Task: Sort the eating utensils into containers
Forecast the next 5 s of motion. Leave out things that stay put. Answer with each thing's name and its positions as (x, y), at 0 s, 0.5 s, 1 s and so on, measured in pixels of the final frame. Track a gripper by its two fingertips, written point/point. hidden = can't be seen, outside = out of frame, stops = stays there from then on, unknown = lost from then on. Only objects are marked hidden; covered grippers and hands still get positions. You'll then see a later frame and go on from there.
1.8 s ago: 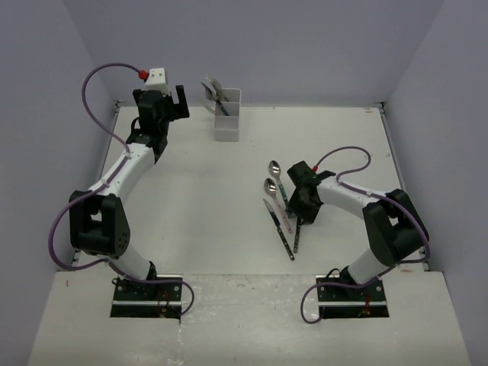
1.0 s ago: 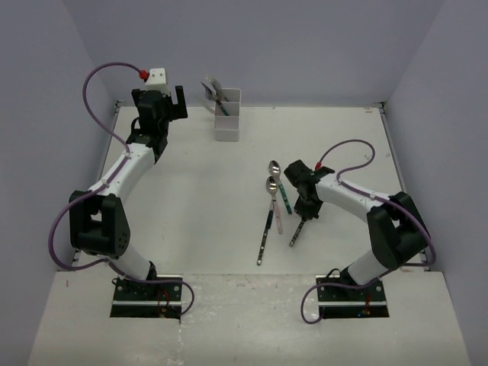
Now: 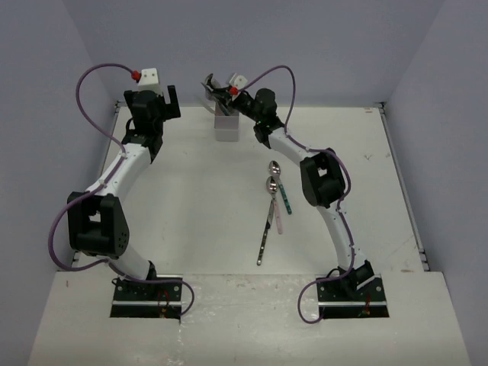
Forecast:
black-handled spoon: (219, 93) (219, 100) (214, 119) (212, 151) (215, 168) (215, 168) (215, 169) (209, 175) (216, 150) (215, 123) (210, 107)
robot's left gripper: (144, 104)/(172, 101) (144, 109)/(172, 106) (143, 109)/(171, 106) (146, 109)/(173, 106) (152, 125)/(178, 119) (148, 130)/(174, 124) (144, 130)/(170, 124) (141, 132)/(168, 126) (138, 132)/(165, 125) (138, 131)/(165, 124) (158, 122)/(182, 115)
robot's right gripper: (212, 92)/(213, 91) (217, 107)/(217, 106) (213, 113)/(220, 106) (225, 113)/(245, 96) (229, 138)/(245, 118) (207, 160)/(219, 142) (218, 179)/(228, 169) (219, 183)/(220, 182) (228, 171)/(229, 171) (219, 104)/(219, 104) (217, 125)/(218, 125)

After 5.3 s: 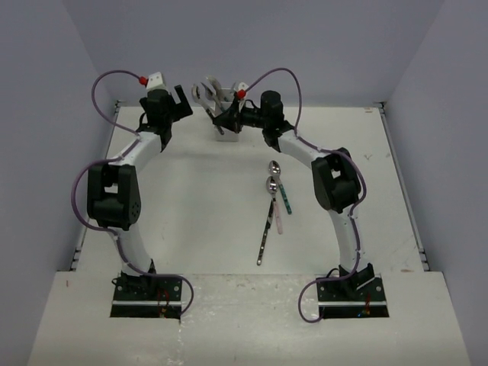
black-handled spoon: (207, 109) (204, 110) (200, 102) (200, 102) (207, 119) (214, 170) (213, 170) (213, 170) (210, 169) (203, 157) (187, 119)
robot's left gripper: (164, 111)/(187, 103) (182, 101)/(205, 96) (180, 96)/(204, 90) (178, 97)/(203, 91) (183, 94)/(208, 89) (178, 97)/(203, 92) (177, 118)/(202, 119) (199, 162)/(221, 169) (207, 170)/(215, 173) (204, 169)/(204, 169) (198, 114)/(198, 114)
robot's right gripper: (214, 121)/(214, 121) (210, 122)/(210, 121) (205, 112)/(205, 112) (203, 113)/(203, 112) (203, 111)/(203, 111) (212, 119)/(212, 119) (226, 139)/(238, 119) (253, 142)/(272, 126) (268, 145)/(289, 130) (277, 149)/(299, 134) (286, 150)/(308, 135)

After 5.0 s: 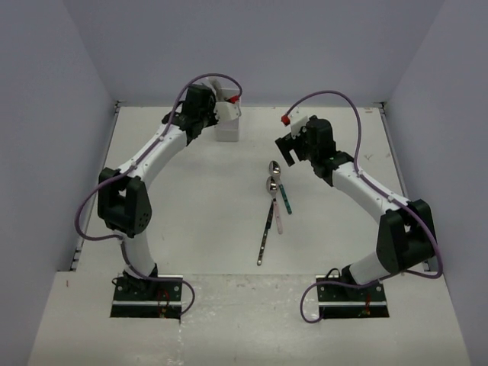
black-handled spoon: (187, 119) (197, 115) (207, 117) (216, 124) stops
pink-handled spoon: (275, 204) (275, 204) (275, 204) (275, 204) (275, 204) (275, 204) (276, 206) (277, 211) stops
robot's left gripper: (198, 114)/(198, 114) (198, 116)/(198, 116) (208, 118)/(208, 118) (218, 122)/(215, 128) (228, 103)/(221, 126) (210, 86)/(225, 111) (208, 109)/(228, 130) (209, 110)/(228, 131) (211, 114)/(230, 135) (209, 117)/(228, 138) (204, 117)/(223, 137)
robot's right gripper: (286, 150)/(308, 135) (289, 152)/(312, 138) (293, 154)/(316, 140) (295, 157)/(319, 144) (288, 159)/(313, 152) (284, 180)/(308, 178) (274, 193)/(298, 191) (277, 197)/(302, 197) (281, 197)/(306, 198) (283, 203)/(308, 204) (285, 196)/(287, 196)

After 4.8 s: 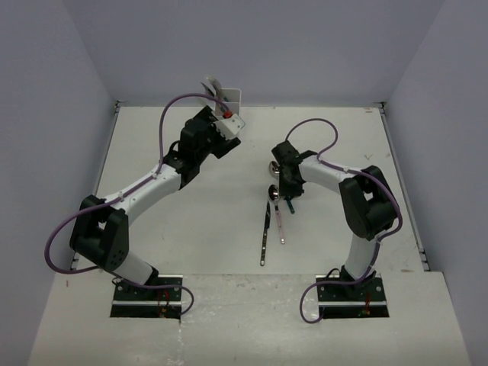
green-handled spoon: (283, 187) (275, 167) (246, 121) (224, 88) (220, 97) (218, 101) (215, 120) (215, 124) stops
robot's left gripper: (207, 117)/(226, 137) (201, 117)/(222, 136) (169, 113)/(196, 122) (163, 114)/(190, 122) (167, 108)/(193, 115) (178, 91)/(204, 98) (175, 91)/(201, 97) (173, 91)/(200, 97) (171, 98)/(198, 103) (171, 108)/(197, 111) (165, 113)/(193, 115)
robot's right gripper: (285, 197)/(291, 197) (284, 193)/(286, 192) (246, 122)/(248, 121) (223, 99)/(225, 98) (222, 112)/(223, 110) (222, 111)/(223, 110) (221, 114)/(224, 110) (221, 123)/(235, 106) (257, 136)/(280, 124) (265, 206)/(288, 199) (278, 214)/(290, 212)

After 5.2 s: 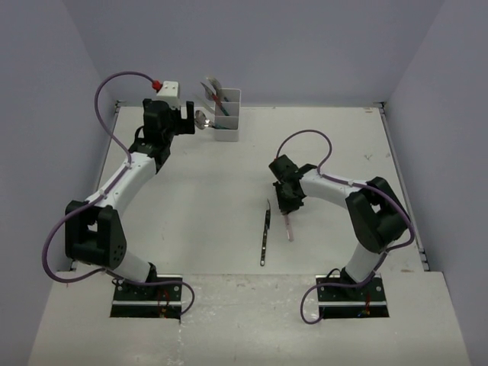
pink-handled spoon: (285, 212) (264, 171) (229, 109) (221, 108) (215, 120) stops
dark-handled knife: (265, 233) (265, 233) (265, 233) (265, 233) (265, 233) (265, 233) (265, 233) (266, 233) (269, 233) (268, 210) (248, 112)
robot's left gripper: (163, 115)/(190, 117) (157, 113)/(186, 115) (152, 111)/(181, 113) (146, 111)/(175, 113) (144, 111)/(173, 113) (144, 111)/(173, 113) (145, 122)/(173, 119) (152, 139)/(181, 134) (154, 144)/(183, 138) (153, 142)/(182, 137) (147, 131)/(174, 125)
robot's right gripper: (284, 213)/(286, 212) (262, 170)/(263, 170) (225, 107)/(225, 106) (219, 109)/(219, 108) (222, 117)/(224, 112) (227, 105)/(244, 86) (259, 161)/(284, 153) (257, 225)/(283, 220) (267, 234)/(273, 233) (269, 211)/(269, 211) (243, 98)/(244, 98)

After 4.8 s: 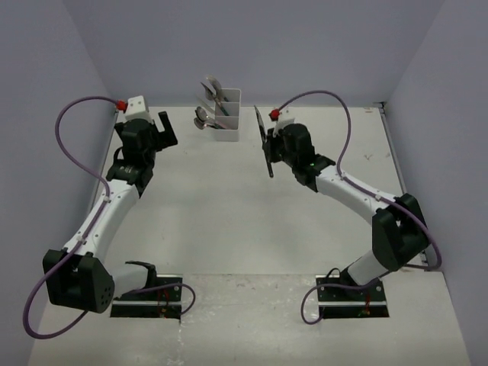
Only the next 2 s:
dark-handled knife: (264, 141) (226, 71) (220, 86) (218, 93) (217, 100)
robot's left gripper: (142, 135)/(170, 128) (146, 120)/(174, 116) (152, 106)/(179, 105) (151, 107)/(179, 106) (147, 104)/(176, 101)
robot's right gripper: (264, 147)/(264, 146) (227, 76)/(227, 76) (223, 90)/(223, 90) (222, 105)/(226, 100) (244, 63)/(270, 44)

